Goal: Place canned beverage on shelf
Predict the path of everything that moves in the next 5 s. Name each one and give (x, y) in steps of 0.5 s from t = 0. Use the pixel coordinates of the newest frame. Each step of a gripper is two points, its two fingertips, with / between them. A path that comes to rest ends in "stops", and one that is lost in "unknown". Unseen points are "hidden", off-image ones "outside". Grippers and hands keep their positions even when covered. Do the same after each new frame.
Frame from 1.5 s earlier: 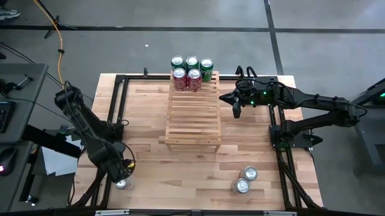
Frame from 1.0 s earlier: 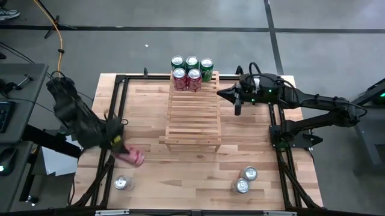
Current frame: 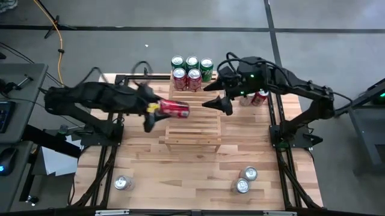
pink soda can: (173, 109) (180, 112) (186, 114) (188, 115) (190, 116) (206, 107) (217, 97) (214, 82) (212, 82) (211, 82) (209, 83)
robot's left gripper: (166, 100)/(170, 113) (182, 104)/(184, 119) (182, 103)/(184, 118) (182, 103)/(184, 118) (180, 104)/(181, 121) (161, 97)/(167, 111) (154, 83)/(160, 91) (154, 80)/(158, 87) stops
robot's right gripper: (202, 105)/(203, 91) (195, 119)/(195, 103) (187, 126)/(187, 111) (187, 122)/(187, 109) (197, 125)/(196, 113) (225, 124)/(225, 112) (211, 102)/(216, 93) (208, 87)/(215, 80) (205, 86)/(212, 80) stops

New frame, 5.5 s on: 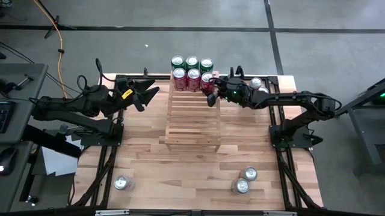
robot's right gripper: (202, 89)/(210, 81) (202, 86)/(211, 78) (202, 87)/(211, 79) (204, 85)/(213, 77) (204, 85)/(212, 78) (203, 85)/(213, 77) (204, 88)/(214, 79) (215, 90)/(225, 81) (218, 88)/(228, 78) (223, 80)/(224, 79) (219, 80)/(219, 80)

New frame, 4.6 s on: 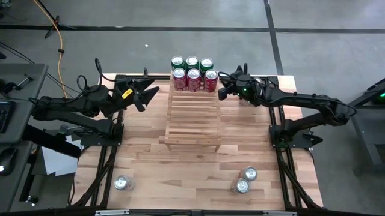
robot's left gripper: (154, 79)/(159, 87) (154, 79)/(159, 87) (154, 79)/(159, 87) (156, 84)/(160, 95) (160, 84)/(165, 97) (164, 106)/(164, 109) (167, 109)/(167, 109) (163, 107)/(163, 107) (162, 105)/(162, 105) stops
robot's right gripper: (221, 80)/(222, 80) (218, 80)/(218, 80) (216, 80)/(216, 80) (225, 81)/(225, 81) (228, 90)/(228, 90) (224, 94)/(224, 94) (223, 93)/(223, 93) (222, 96)/(223, 88) (218, 92)/(223, 82) (253, 92)/(269, 88) (259, 90)/(274, 95)

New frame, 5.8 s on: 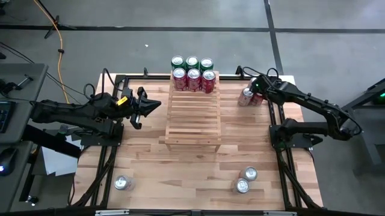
pink soda can: (258, 97) (257, 97) (257, 97) (257, 97) (258, 97) (258, 97) (248, 83) (234, 83) (221, 83) (218, 83) (216, 83)
robot's right gripper: (257, 89)/(270, 96) (257, 89)/(271, 95) (253, 88)/(266, 93) (254, 89)/(267, 95) (254, 93)/(267, 97) (255, 93)/(266, 94) (245, 82)/(254, 77) (222, 88)/(229, 79) (218, 84)/(225, 75) (215, 83)/(222, 75) (213, 83)/(220, 75)

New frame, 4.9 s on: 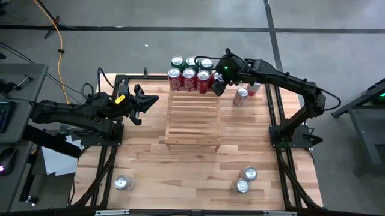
robot's left gripper: (159, 97)/(159, 97) (159, 97)/(159, 97) (159, 97)/(159, 97) (159, 97)/(159, 97) (159, 97)/(159, 97) (159, 96)/(159, 96) (159, 96)/(159, 96) (161, 100)/(161, 100) (161, 98)/(162, 104) (163, 115)/(163, 117) (163, 113)/(163, 113)
robot's right gripper: (213, 83)/(220, 75) (213, 83)/(221, 75) (211, 85)/(220, 75) (212, 83)/(221, 72) (222, 83)/(231, 71) (235, 102)/(240, 94) (219, 109)/(219, 108) stops

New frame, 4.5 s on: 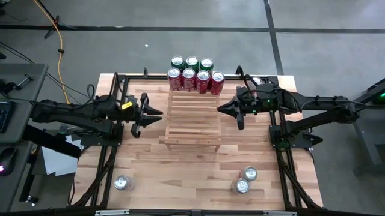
robot's left gripper: (163, 114)/(162, 118) (163, 113)/(163, 113) (163, 113)/(163, 113) (163, 112)/(163, 112) (163, 115)/(163, 115) (162, 119)/(162, 119) (163, 114)/(163, 115) (165, 108)/(165, 116) (169, 112)/(168, 126) (135, 155)/(139, 169) (111, 180)/(122, 191)

